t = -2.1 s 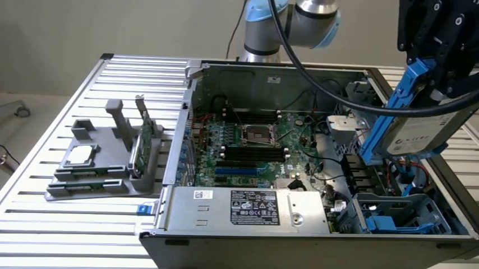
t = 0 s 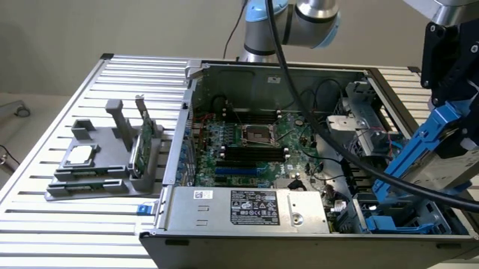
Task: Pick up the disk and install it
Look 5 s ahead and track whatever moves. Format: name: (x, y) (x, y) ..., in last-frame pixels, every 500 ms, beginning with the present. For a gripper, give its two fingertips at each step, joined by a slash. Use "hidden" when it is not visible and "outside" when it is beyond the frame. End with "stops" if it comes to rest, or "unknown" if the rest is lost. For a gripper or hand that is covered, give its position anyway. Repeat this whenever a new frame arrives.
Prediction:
hard disk in blue caddy: (437, 158) (431, 163) (426, 169) (419, 178) (415, 179) (413, 178) (414, 174) (416, 173) (422, 173) (419, 174) (418, 175)
gripper: (433, 133)/(449, 152) (428, 139)/(443, 158) (423, 145)/(437, 163) (419, 151)/(432, 169) (415, 156)/(426, 174) (410, 153)/(421, 171) (408, 150)/(418, 167) (411, 149)/(422, 166) (417, 151)/(427, 168) (415, 154)/(425, 170) (412, 155)/(421, 171)

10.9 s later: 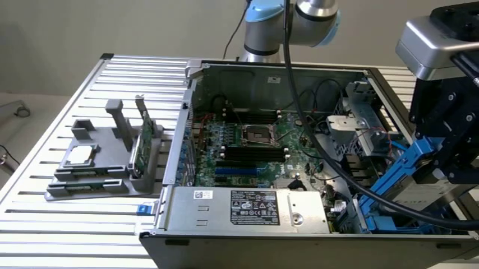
hard disk in blue caddy: (415, 183) (414, 184) (413, 185) (413, 185) (413, 185) (413, 186) (413, 186) (413, 186) (412, 187) (406, 194) (400, 201)
gripper: (414, 162)/(424, 179) (412, 164)/(422, 181) (408, 164)/(418, 181) (407, 163)/(416, 180) (409, 163)/(419, 180) (409, 163)/(418, 180) (408, 163)/(417, 180) (407, 163)/(417, 179) (406, 162)/(416, 180) (406, 162)/(416, 180) (404, 158)/(417, 182)

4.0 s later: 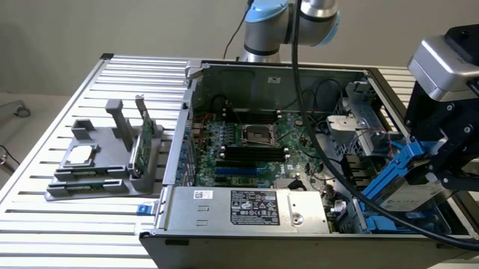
hard disk in blue caddy: (412, 187) (406, 194) (400, 201) (395, 211) stops
gripper: (406, 162)/(416, 180) (406, 162)/(416, 180) (404, 158)/(417, 182) (402, 152)/(421, 186) (402, 151)/(421, 186) (401, 157)/(415, 183) (402, 169)/(407, 179) (403, 178)/(403, 178) (402, 182)/(403, 182) (404, 185)/(404, 186) (405, 189)/(405, 189)

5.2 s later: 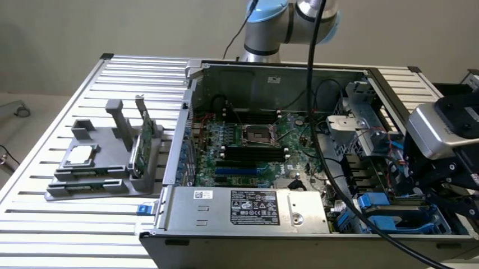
gripper: (405, 190)/(405, 190) (405, 193)/(405, 194) (402, 197)/(402, 197) (399, 200)/(399, 201) (398, 202)/(398, 202) (405, 195)/(405, 195) (412, 188)/(412, 188) stops

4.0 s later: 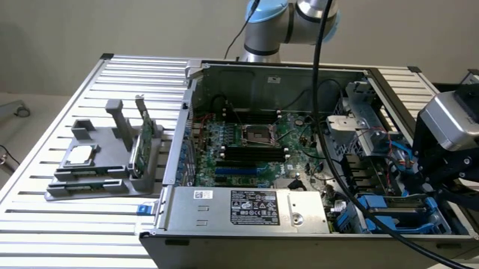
gripper: (413, 186)/(413, 187) (413, 186)/(413, 187) (412, 186)/(412, 187) (412, 186)/(413, 187) (414, 187)/(414, 187) (415, 187)/(416, 188) (419, 189)/(419, 190) (421, 190)/(421, 191) (423, 191)/(423, 192) (424, 193)/(424, 193) (426, 194)/(426, 194)

